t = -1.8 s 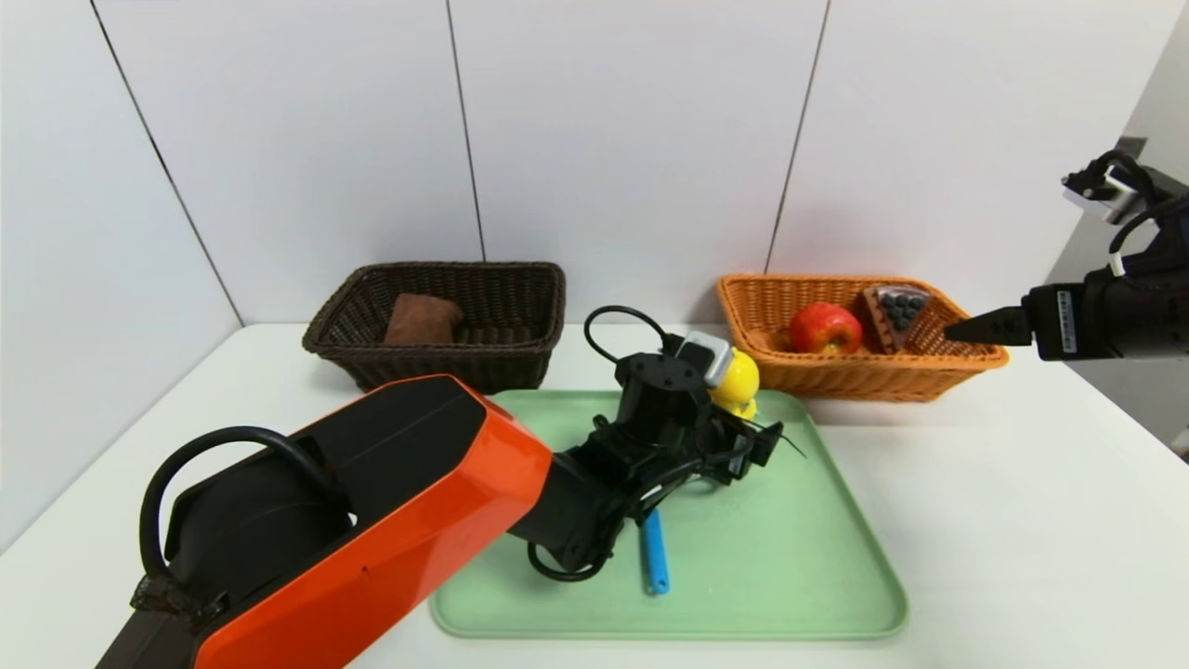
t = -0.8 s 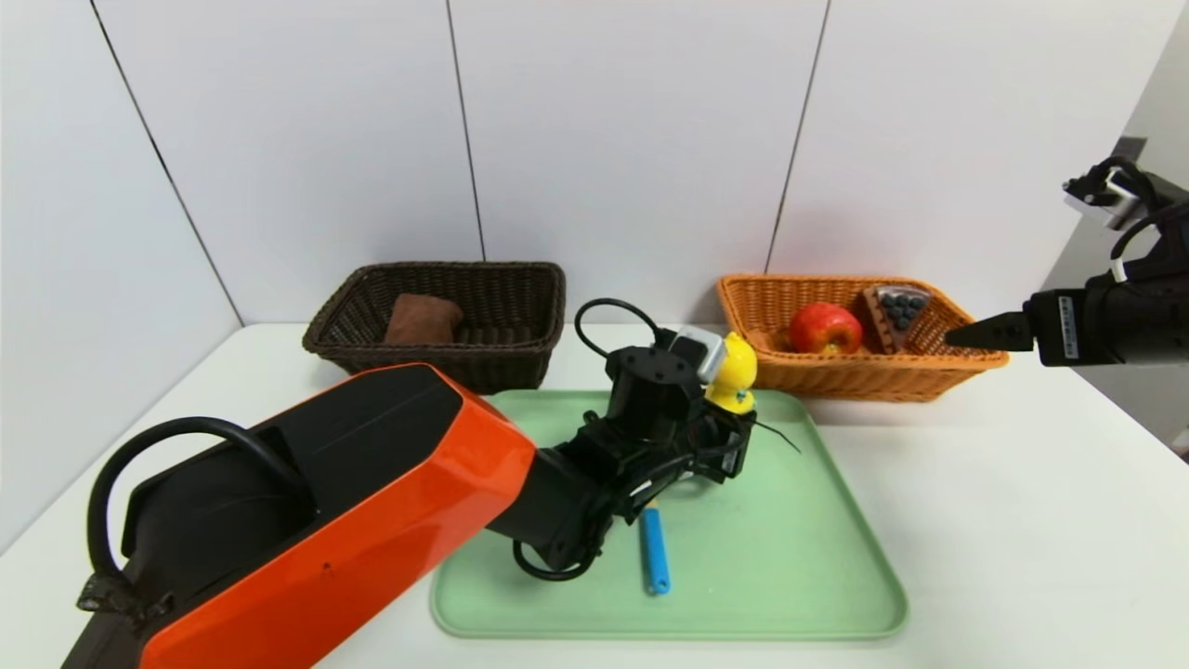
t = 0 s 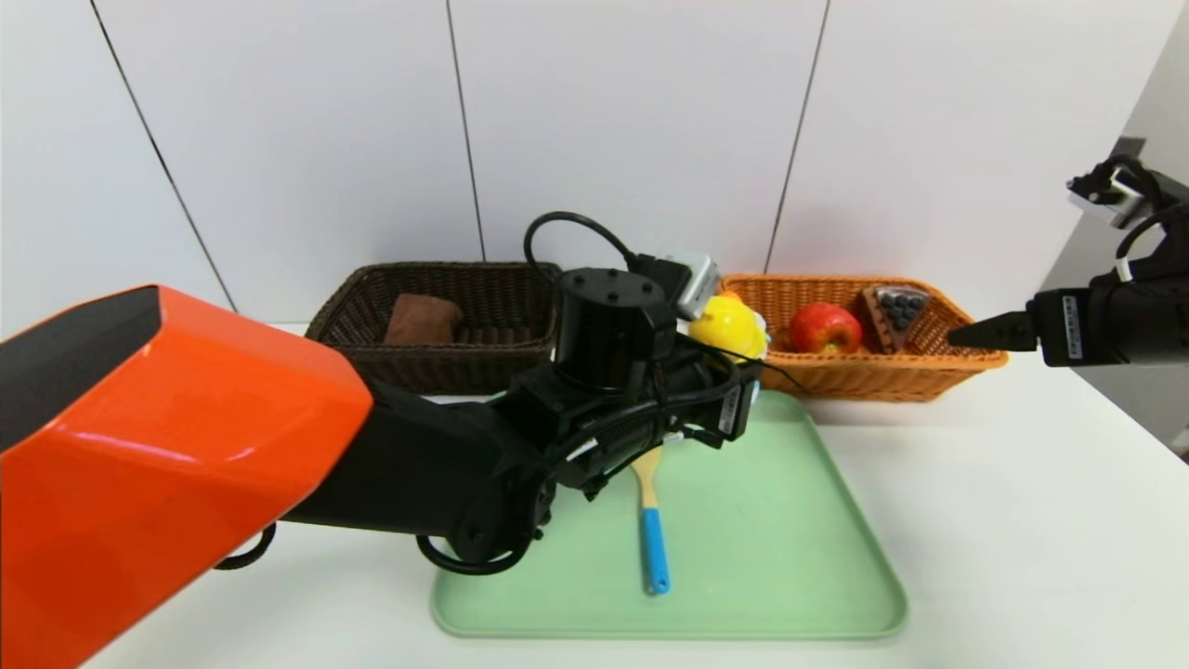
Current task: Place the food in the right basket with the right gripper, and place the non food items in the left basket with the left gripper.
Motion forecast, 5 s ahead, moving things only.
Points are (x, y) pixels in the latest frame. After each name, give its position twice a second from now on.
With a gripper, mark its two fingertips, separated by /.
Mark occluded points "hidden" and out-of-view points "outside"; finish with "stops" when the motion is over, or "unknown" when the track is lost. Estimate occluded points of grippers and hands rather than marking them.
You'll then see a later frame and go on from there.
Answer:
yellow duck toy: (726, 349) (691, 229) (422, 147) (348, 187) (385, 234) (432, 259) (463, 282) (481, 299) (494, 305) hidden hidden
robot's left gripper: (721, 347)/(757, 361) (678, 221)/(722, 227) (415, 149)/(452, 147) (343, 211)/(377, 209) (381, 246)/(411, 245) (433, 274)/(459, 273) (463, 293)/(487, 293) (478, 309)/(501, 309) (477, 312)/(506, 313) (464, 296)/(514, 295) (480, 289)/(569, 291)
robot's right gripper: (957, 342)/(1052, 336) (957, 344)/(1053, 337) (956, 342)/(1051, 335) (957, 345)/(1052, 342) (960, 347)/(1056, 347) (954, 353)/(1049, 353) (947, 369)/(1041, 368) (942, 374)/(1034, 373) stops

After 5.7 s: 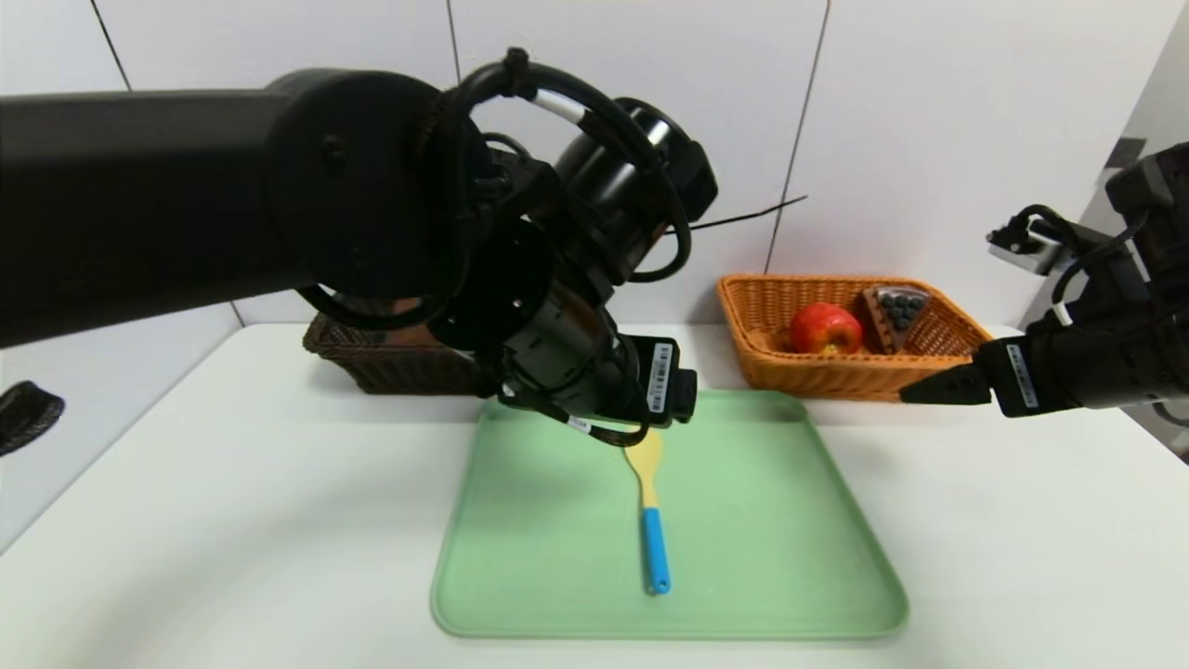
wooden spoon with blue handle: (648, 505) (648, 505) (648, 505) (648, 505) (648, 505) (648, 505) (648, 505) (648, 505) (648, 505) (652, 505) (674, 442)
robot's left gripper: (564, 394)/(678, 407) (575, 426)/(682, 447) (589, 450)/(688, 473) (589, 461)/(688, 477) (591, 480)/(693, 492) (605, 493)/(707, 508) (607, 494)/(707, 509) (608, 497)/(707, 512) (635, 505)/(676, 511) (652, 505)/(658, 506) (671, 442)/(678, 442)
robot's right gripper: (912, 398)/(997, 383) (983, 423)/(1083, 400) (997, 455)/(1099, 432) (990, 462)/(1094, 445) (987, 470)/(1091, 453) (988, 477)/(1092, 460) stops

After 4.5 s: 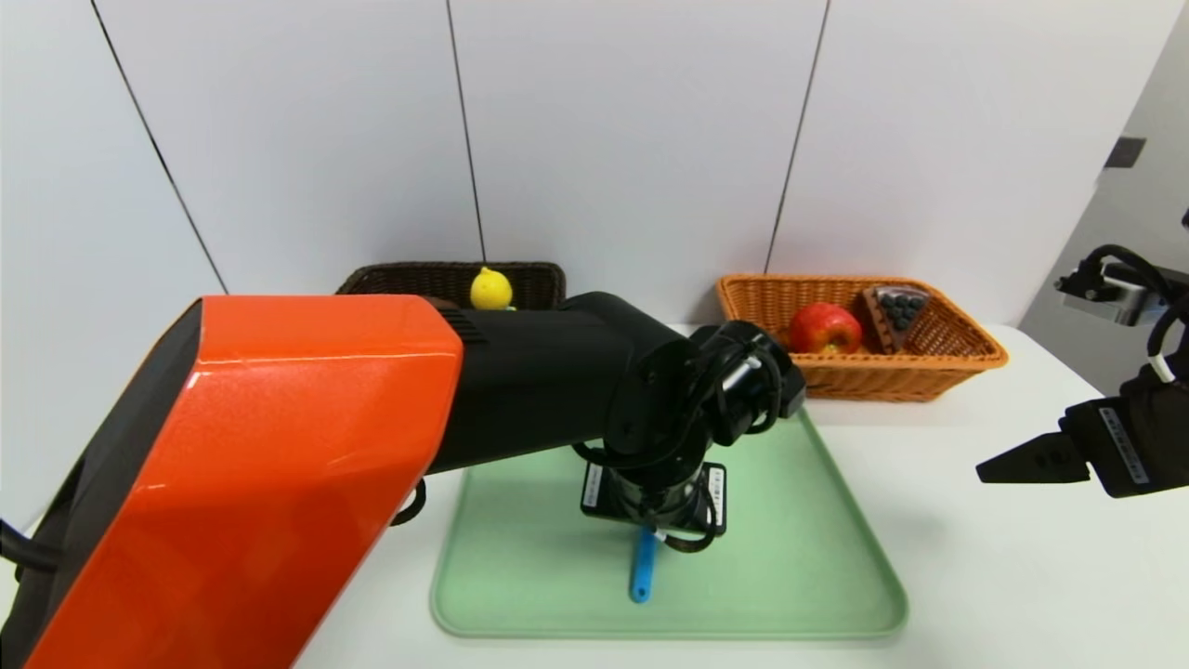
wooden spoon with blue handle: (650, 509) (673, 446) (530, 273) (404, 217) (411, 246) (429, 290) (433, 297) (436, 303) stops
robot's left gripper: (652, 506)/(658, 507) (670, 450)/(677, 450) (548, 269)/(554, 267) (402, 230)/(408, 227) (415, 253)/(419, 250) (431, 289)/(435, 286) (424, 309)/(445, 293) (395, 291)/(443, 258) (289, 189)/(383, 179) (93, 255)/(233, 261) outside/(16, 534)
robot's right gripper: (988, 477)/(1090, 459) (992, 482)/(1096, 462) (994, 482)/(1098, 461) (987, 477)/(1090, 457) (995, 507)/(1099, 486) (988, 502)/(1090, 482) (985, 503)/(1088, 483) (988, 502)/(1091, 482) (963, 421)/(1064, 405) (1030, 426)/(1141, 406) (1184, 528)/outside

